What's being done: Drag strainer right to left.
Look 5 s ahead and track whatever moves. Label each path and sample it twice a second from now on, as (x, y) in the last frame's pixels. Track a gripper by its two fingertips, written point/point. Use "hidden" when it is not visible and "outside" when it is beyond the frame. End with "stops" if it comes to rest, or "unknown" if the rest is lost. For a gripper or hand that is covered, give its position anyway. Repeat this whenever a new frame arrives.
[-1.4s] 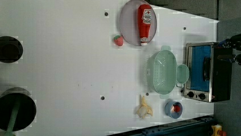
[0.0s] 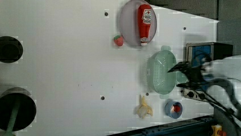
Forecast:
green strainer: (161, 72) (161, 72) (161, 72) (153, 72) (145, 72) (137, 72) (129, 71) (118, 68) (109, 68) (100, 73) (97, 73)
robot gripper: (168, 72)/(176, 86) (158, 65)/(163, 80) (154, 61)/(154, 78) (146, 64)/(148, 81) (137, 63)/(139, 80) (128, 62)/(129, 80) (119, 61)/(120, 80) (106, 57)/(106, 76) (95, 57)/(95, 77) (84, 63)/(86, 82) (88, 68)/(92, 87)

